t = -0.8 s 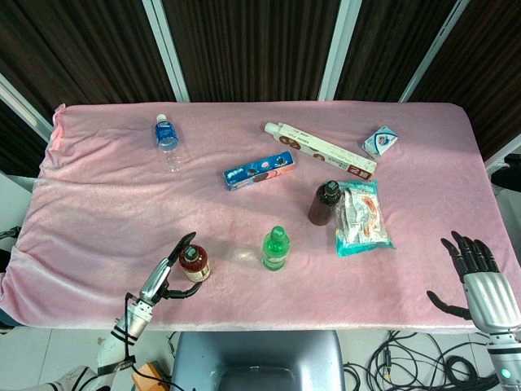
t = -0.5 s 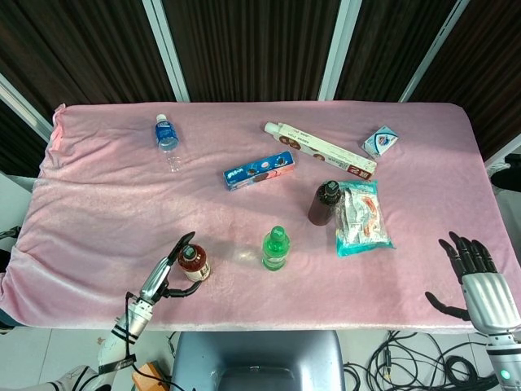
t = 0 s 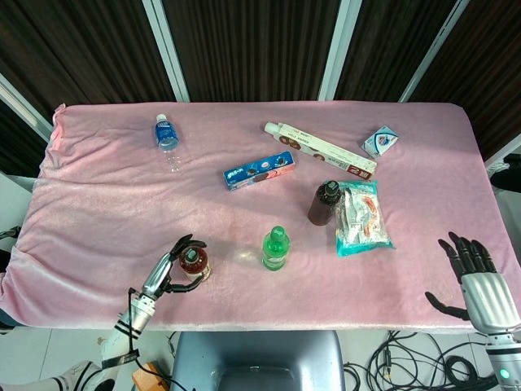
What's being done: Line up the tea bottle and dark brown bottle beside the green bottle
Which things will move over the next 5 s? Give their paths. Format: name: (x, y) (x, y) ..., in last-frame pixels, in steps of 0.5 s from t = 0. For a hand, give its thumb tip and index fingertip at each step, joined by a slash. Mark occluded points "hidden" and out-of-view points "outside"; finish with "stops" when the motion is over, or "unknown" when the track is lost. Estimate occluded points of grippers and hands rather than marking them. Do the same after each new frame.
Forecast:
amber tea bottle: (195, 264) (198, 260) (230, 248) (248, 253) (251, 255) (248, 254) stops
left robot hand: (202, 277)/(205, 245) (206, 270)/(207, 244) (238, 261)/(239, 235) (256, 265)/(258, 238) (259, 266)/(260, 233) (255, 266)/(253, 224) (220, 264)/(215, 216) (128, 273)/(123, 227) (72, 286)/(66, 242) (66, 291)/(59, 248) (66, 292)/(59, 248)
right robot hand: (427, 292)/(439, 239) (427, 294)/(439, 241) (423, 295)/(434, 243) (427, 294)/(440, 241) (430, 294)/(443, 241) (430, 295)/(444, 241) (427, 294)/(439, 241) (413, 273)/(423, 221) (377, 236)/(386, 190) (342, 217)/(348, 178) (323, 211)/(325, 179)

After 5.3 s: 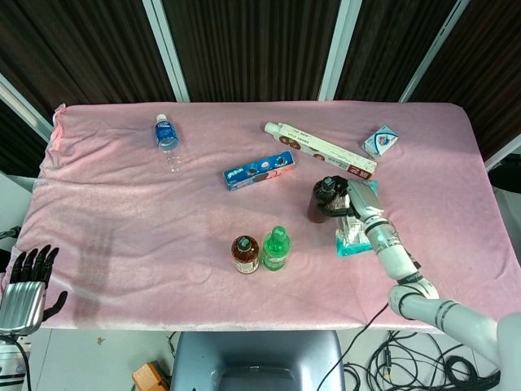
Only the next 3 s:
dark brown bottle: (322, 200) (313, 222) (310, 248) (308, 250) stops
right robot hand: (318, 205)/(318, 183) (310, 233)/(313, 203) (309, 259)/(309, 229) (306, 260)/(307, 231) (306, 262)/(307, 232) stops

